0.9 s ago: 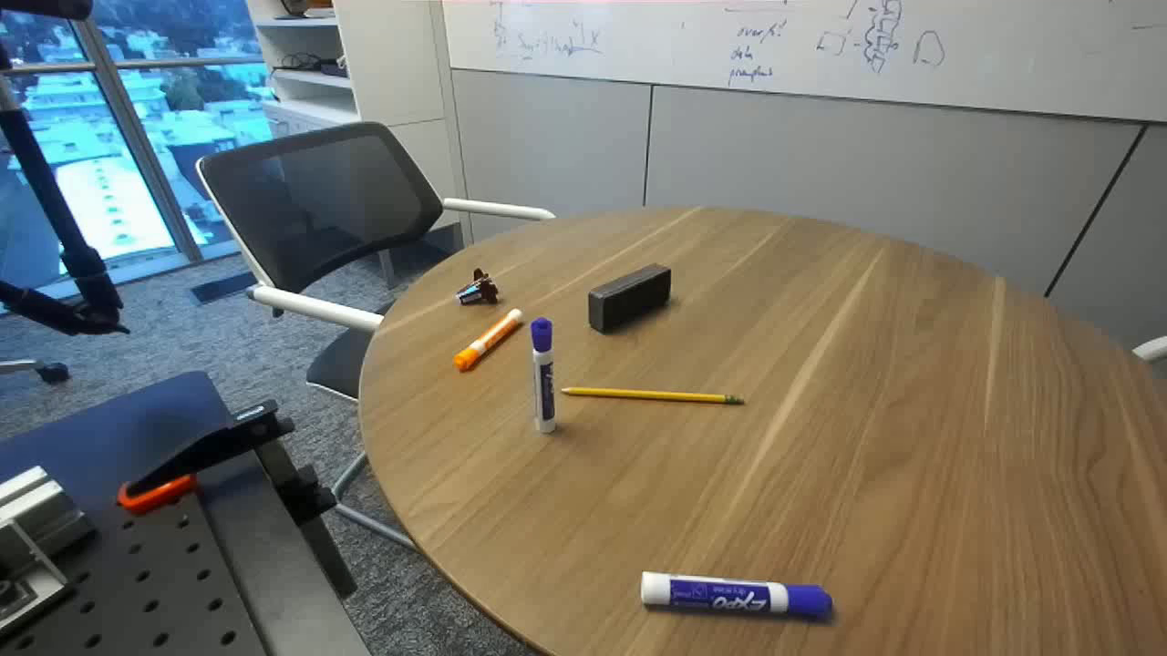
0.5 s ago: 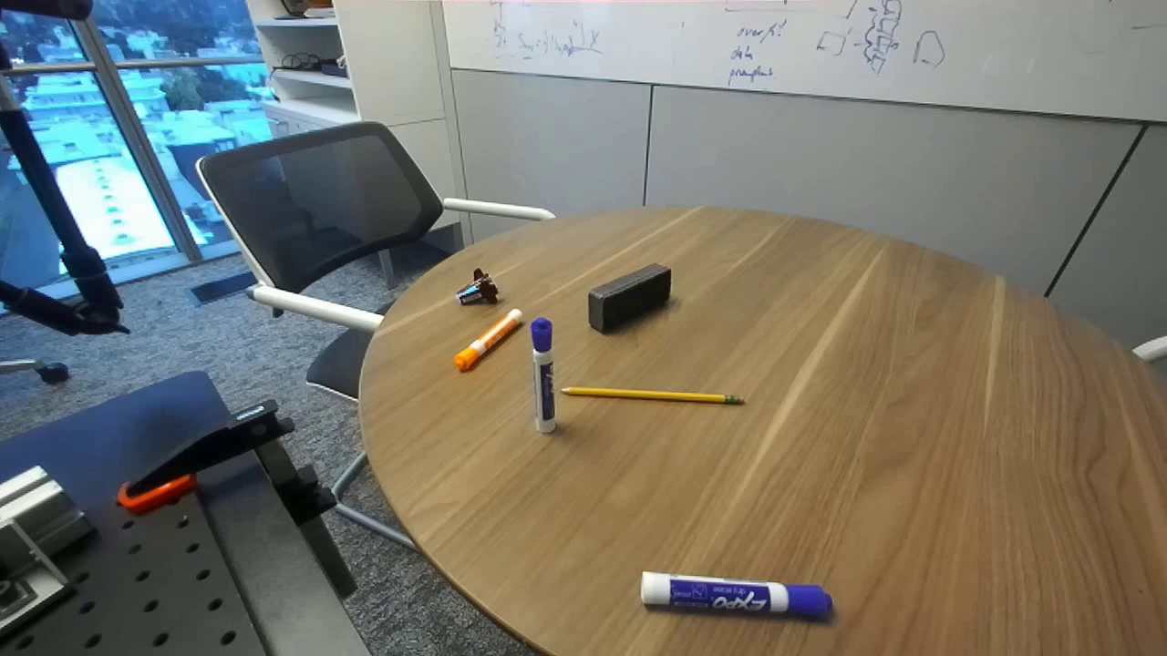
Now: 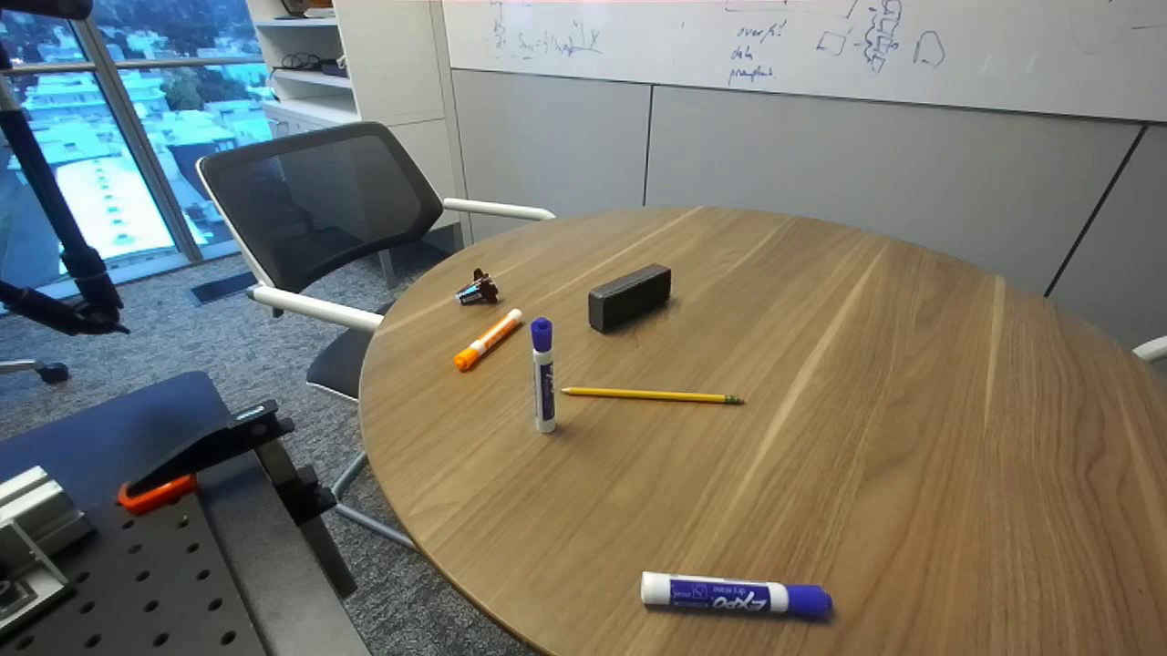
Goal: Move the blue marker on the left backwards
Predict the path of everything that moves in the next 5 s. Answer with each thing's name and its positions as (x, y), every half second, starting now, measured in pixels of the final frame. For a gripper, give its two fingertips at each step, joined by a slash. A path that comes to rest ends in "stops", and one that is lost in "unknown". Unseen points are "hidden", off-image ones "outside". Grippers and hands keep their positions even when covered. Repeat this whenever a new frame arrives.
blue-capped white marker: (543, 375) (543, 375) (543, 375) (543, 375) (543, 375) (543, 375) (543, 375) (573, 340) (661, 235) (814, 204) (902, 276)
gripper: outside (107, 29)/(89, 48) (392, 192)/(323, 164) (502, 282)/(445, 242) (538, 323)/(490, 284) (564, 344)/(518, 305) (552, 360)/(517, 330) (543, 356)/(532, 347) (583, 236)/(572, 229) (859, 135)/(839, 127) (910, 257)/(895, 246)

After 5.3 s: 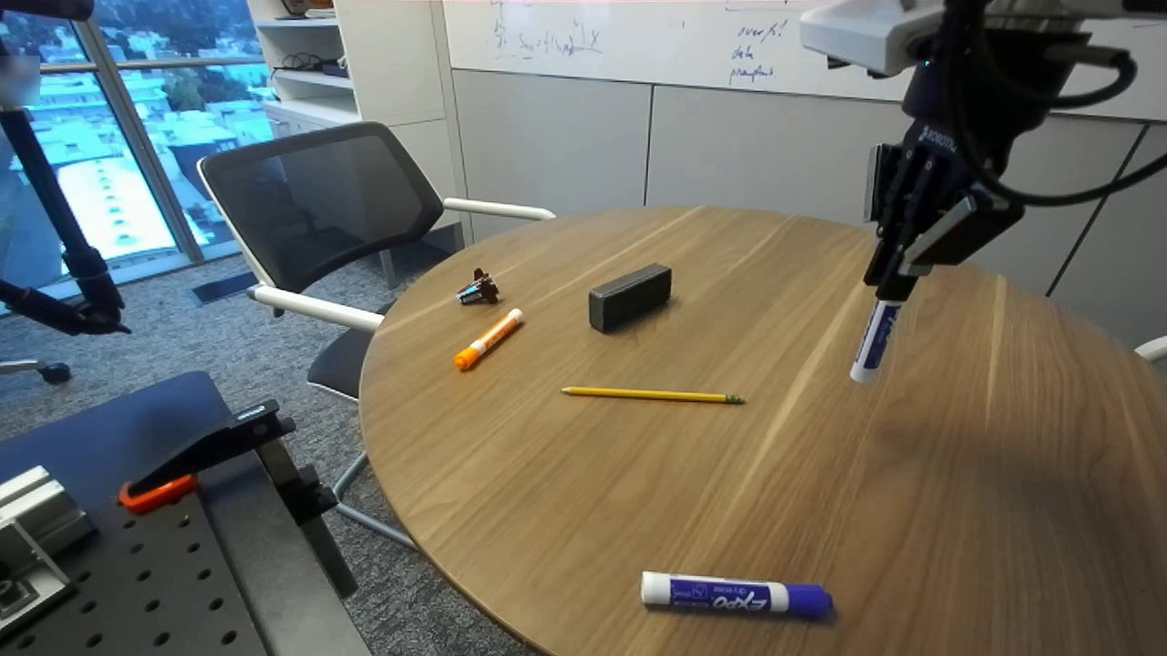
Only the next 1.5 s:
blue-capped white marker: (882, 323) (873, 337) (863, 351) (857, 361)
gripper: (889, 301)/(878, 289) (863, 349)/(855, 337) (867, 351)/(851, 329) (897, 307)/(851, 266)

